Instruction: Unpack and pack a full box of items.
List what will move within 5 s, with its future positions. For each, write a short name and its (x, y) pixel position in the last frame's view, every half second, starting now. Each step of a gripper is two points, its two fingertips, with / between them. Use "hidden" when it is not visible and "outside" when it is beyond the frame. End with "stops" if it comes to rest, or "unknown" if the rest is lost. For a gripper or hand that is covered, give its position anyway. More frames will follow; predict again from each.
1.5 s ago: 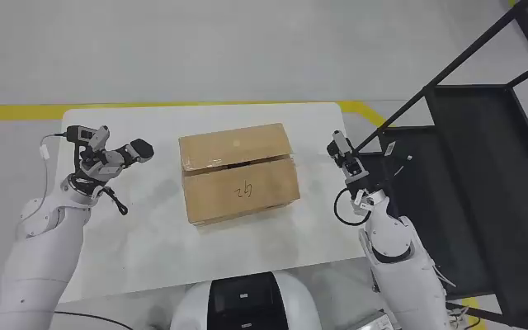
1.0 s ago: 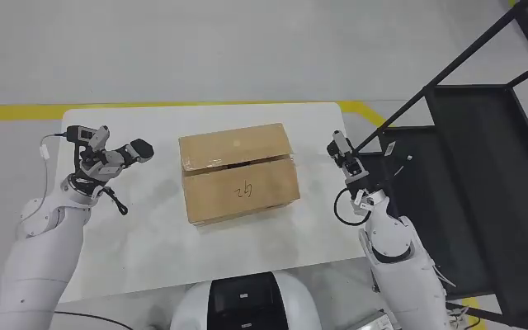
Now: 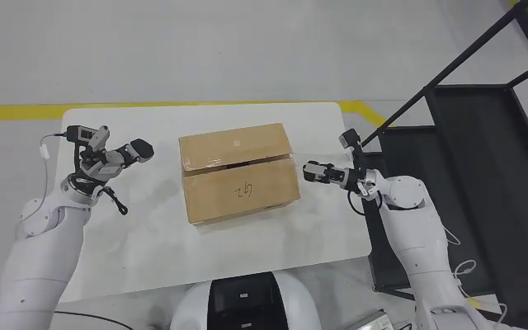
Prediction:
robot's left gripper: (151, 143)/(102, 129) (151, 143)/(102, 129) (151, 143)/(102, 129) (151, 143)/(102, 129) (144, 143)/(70, 137) (172, 215)/(124, 215) (174, 212)/(129, 208) (193, 205)/(166, 196) (192, 185)/(169, 166) (197, 175)/(176, 151) (200, 135)/(157, 110)
robot's right gripper: (306, 167)/(304, 170) (304, 167)/(303, 170) (293, 167)/(293, 169) (289, 208)/(279, 201) (267, 261)/(272, 238) (271, 254)/(275, 230) (273, 249)/(274, 227) stops

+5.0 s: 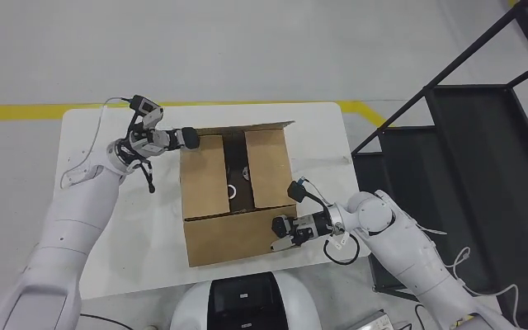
robot's left gripper: (200, 135)/(157, 110) (209, 111)/(162, 80) (214, 176)/(178, 145) (205, 188)/(176, 158) (194, 177)/(161, 150) (204, 149)/(172, 124) (199, 125)/(175, 99) (191, 122)/(185, 102) (192, 113)/(183, 89) (186, 120)/(194, 101) (180, 107)/(176, 88)

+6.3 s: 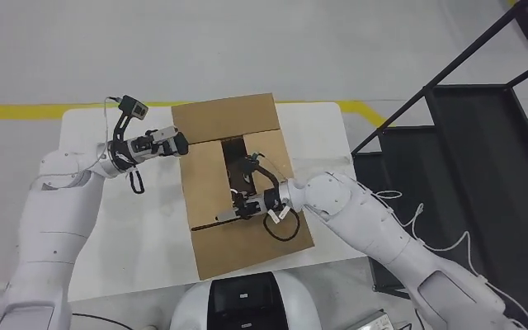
robot's left gripper: (190, 141)/(173, 130) (187, 120)/(163, 113) (182, 151)/(178, 130) (175, 180)/(174, 154) (165, 164)/(159, 139) (206, 150)/(217, 139) (240, 155)/(264, 152) (260, 144)/(280, 148) (275, 134)/(291, 134) (256, 123)/(265, 120) (211, 120)/(210, 121)
robot's right gripper: (217, 219)/(236, 204) (190, 262)/(198, 224) (169, 271)/(177, 225) (205, 261)/(209, 214) (226, 260)/(227, 217) (242, 233)/(248, 199) (278, 208)/(281, 186) (277, 222)/(277, 197) (266, 244)/(266, 218) (302, 190)/(302, 180) (304, 156)/(314, 155)

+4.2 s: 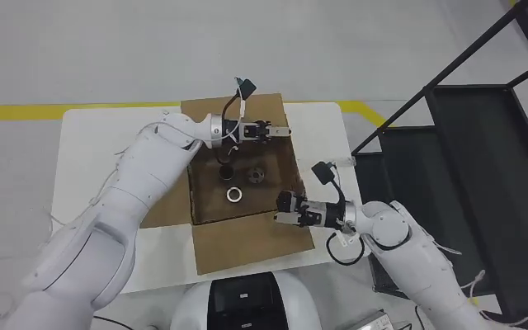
brown cardboard box: (243, 177) (243, 176) (241, 176) (237, 178) (233, 180) stops
dark metal tube: (226, 173) (227, 172) (224, 172) (220, 173) (216, 174) stops
silver metal ring: (234, 195) (237, 192) (235, 192) (230, 194) (225, 196) stops
metal flange with holes: (256, 176) (256, 171) (254, 171) (250, 173) (246, 176) (245, 177) hidden hidden hidden hidden hidden
robot's left gripper: (275, 132)/(289, 132) (239, 115)/(243, 113) (197, 129)/(196, 133) (178, 127)/(174, 133) (170, 132)/(160, 134) (181, 165)/(175, 162) (181, 165)/(175, 162) (181, 165)/(175, 162) (181, 165)/(175, 162) (167, 156)/(159, 152) (88, 153)/(65, 147)
robot's right gripper: (277, 219)/(277, 200) (314, 168)/(314, 162) (291, 161)/(306, 159) (278, 180)/(294, 174) (252, 191)/(278, 165) (212, 199)/(244, 163) (212, 198)/(244, 162) (210, 197)/(237, 159) (205, 200)/(226, 162) (195, 194)/(218, 157) (198, 197)/(221, 160)

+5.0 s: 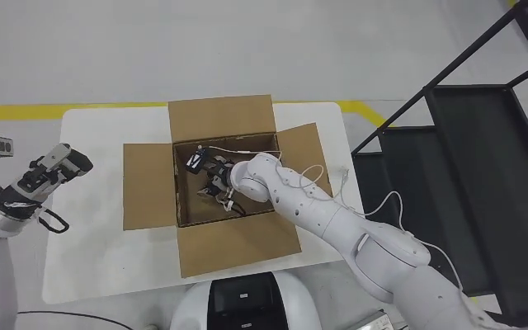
dark metal tube: (214, 175) (214, 175) (214, 175) (239, 174) (288, 166) (337, 169) (340, 187) (340, 193) (340, 191) (339, 191) hidden
robot's right gripper: (198, 197)/(221, 160) (201, 193)/(221, 162) (204, 182)/(212, 168) (222, 182)/(231, 166) (286, 163)/(300, 151) (344, 164)/(358, 161) (330, 183)/(344, 182) (335, 188)/(349, 190) (332, 184)/(346, 186) (321, 181)/(358, 187) (326, 160)/(371, 158)

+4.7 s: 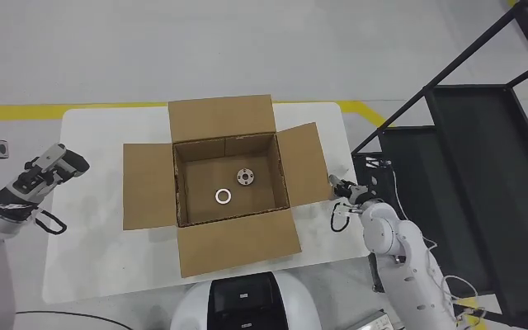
robot's right gripper: (327, 176)/(368, 182) (301, 153)/(347, 139) (224, 188)/(256, 154) (216, 193)/(246, 163) (216, 193)/(246, 163) (216, 193)/(246, 163) (216, 193)/(246, 163) (216, 193)/(246, 163) (223, 191)/(254, 163) (227, 189)/(257, 165) (231, 186)/(256, 168)

